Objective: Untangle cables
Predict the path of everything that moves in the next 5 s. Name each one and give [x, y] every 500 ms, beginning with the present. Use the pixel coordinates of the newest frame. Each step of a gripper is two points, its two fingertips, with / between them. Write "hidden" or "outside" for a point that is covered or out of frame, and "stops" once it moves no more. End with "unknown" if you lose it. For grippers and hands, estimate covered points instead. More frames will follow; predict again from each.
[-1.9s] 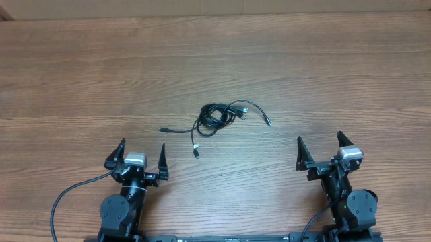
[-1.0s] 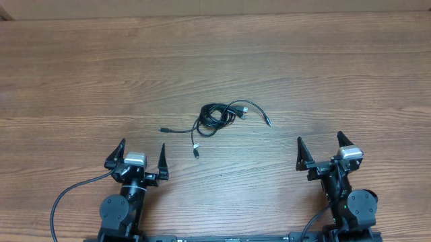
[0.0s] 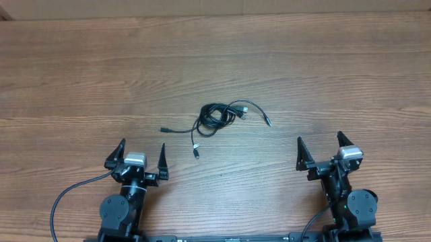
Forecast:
robot's left gripper: [126, 140]/[162, 144] [126, 140]/[162, 144] [126, 140]/[162, 144] [126, 140]/[162, 144] [126, 142]/[161, 144] [126, 144]/[161, 145] [132, 136]/[167, 138] [143, 118]/[176, 120] [150, 125]/[182, 127] [157, 108]/[186, 109] [182, 106]/[203, 108]
robot's right gripper: [301, 138]/[337, 133] [301, 138]/[337, 133] [301, 138]/[337, 133] [301, 138]/[337, 133] [301, 138]/[337, 133] [301, 138]/[337, 133] [301, 138]/[337, 133] [301, 141]/[335, 140] [304, 139]/[339, 139] [303, 128]/[337, 132] [300, 127]/[334, 131]

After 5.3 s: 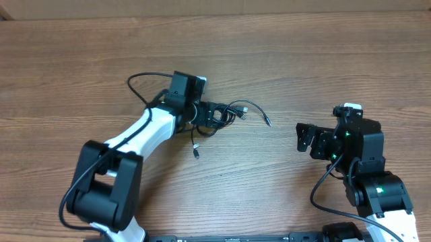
tangled black cables: [218, 119] [216, 124] [215, 122] [215, 125] [232, 114] [249, 127] [264, 137] [271, 136] [273, 137] [245, 129] [229, 126]
robot's left gripper: [192, 109]/[212, 113] [205, 112]/[205, 112] [199, 109]/[212, 112] [205, 116]/[206, 116] [224, 104]/[224, 104] [249, 124]/[249, 124] [261, 123]/[261, 123] [266, 122]/[266, 122] [270, 120]/[270, 121] [249, 119]/[249, 119] [229, 113]/[229, 113]
robot's right gripper: [300, 127]/[334, 131] [300, 128]/[333, 132] [296, 129]/[329, 133] [296, 129]/[329, 133] [283, 119]/[312, 119] [272, 127]/[287, 127] [272, 132]/[282, 132] [275, 136]/[283, 136] [283, 138]/[284, 138] [299, 144]/[300, 144] [302, 133]/[311, 138]

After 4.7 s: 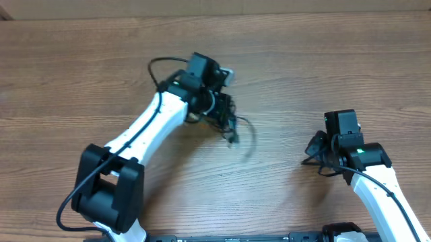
tangled black cables: [227, 123] [230, 128] [232, 131] [232, 131] [235, 132] [254, 136] [269, 139] [272, 140] [277, 142] [281, 145] [276, 144]
robot's left gripper: [228, 109]/[228, 110] [219, 109]/[235, 116] [208, 102]/[229, 115] [216, 112]/[226, 119] [226, 118]/[226, 118] [255, 124]/[255, 124] [265, 123]/[265, 123] [267, 123]/[267, 123] [268, 124]/[268, 124] [256, 118]/[267, 126] [256, 110]/[272, 122]
robot's right gripper: [318, 150]/[318, 150] [293, 132]/[302, 136] [291, 133]/[301, 137] [291, 133]/[301, 137] [290, 133]/[301, 138] [286, 134]/[296, 137] [286, 138]/[294, 140] [284, 141]/[285, 142] [294, 149]/[294, 149] [299, 149]/[299, 149] [288, 148]/[288, 148]

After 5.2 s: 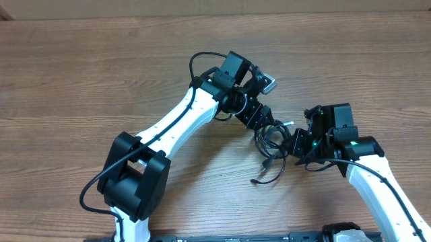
tangled black cables: [272, 144] [265, 137] [260, 133] [256, 132] [258, 135] [262, 139] [266, 140] [269, 139] [270, 134] [257, 120] [259, 120]
robot's left gripper: [256, 110]/[272, 121] [251, 113]/[267, 125] [254, 117]/[258, 120] [251, 116]/[251, 116] [251, 116]/[251, 116] [260, 123]/[260, 123] [262, 124]/[263, 124] [262, 124]/[262, 124] [253, 118]/[253, 118] [237, 105]/[237, 106] [228, 105]/[228, 105]
robot's right gripper: [284, 145]/[284, 145] [276, 136]/[276, 136] [272, 133]/[272, 133] [296, 150]/[296, 150] [280, 131]/[288, 133] [278, 133]/[285, 134] [281, 137]/[281, 137] [313, 155]/[313, 155] [323, 163]/[331, 168] [315, 151]/[332, 166] [336, 162]/[353, 184]

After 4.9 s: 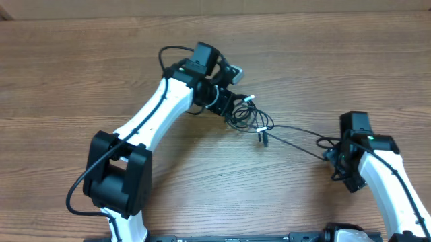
tangled black cables: [259, 120] [258, 117] [256, 118] [264, 128] [269, 132] [271, 132] [273, 131] [265, 128] [251, 124] [237, 119] [231, 118]
robot's left gripper: [230, 106]/[230, 106] [228, 105]/[229, 105] [230, 107]/[230, 108] [250, 119]/[250, 119] [256, 122]/[256, 122] [261, 124]/[261, 124] [247, 123]/[248, 123] [239, 118]/[239, 118] [235, 115]/[235, 115] [214, 88]/[232, 100] [204, 91]/[223, 103]
robot's right gripper: [336, 162]/[353, 184] [339, 160]/[359, 186] [326, 136]/[346, 162] [296, 131]/[316, 144] [266, 139]/[285, 141] [277, 141]/[280, 141] [310, 156]/[311, 156] [314, 148]/[332, 163] [302, 137]/[328, 155] [292, 137]/[320, 152] [292, 138]/[320, 152]

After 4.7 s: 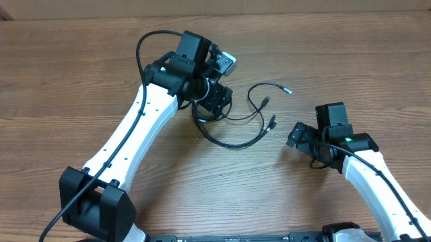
robot's left gripper: [210, 88]/[228, 100] [198, 93]/[219, 103] [200, 83]/[217, 88] [202, 88]/[213, 92] [206, 95]/[206, 95] [235, 67]/[235, 67] [230, 87]/[245, 91] [169, 86]/[184, 84] [183, 103]/[196, 100] [195, 109]/[204, 107] [197, 108]/[202, 107]

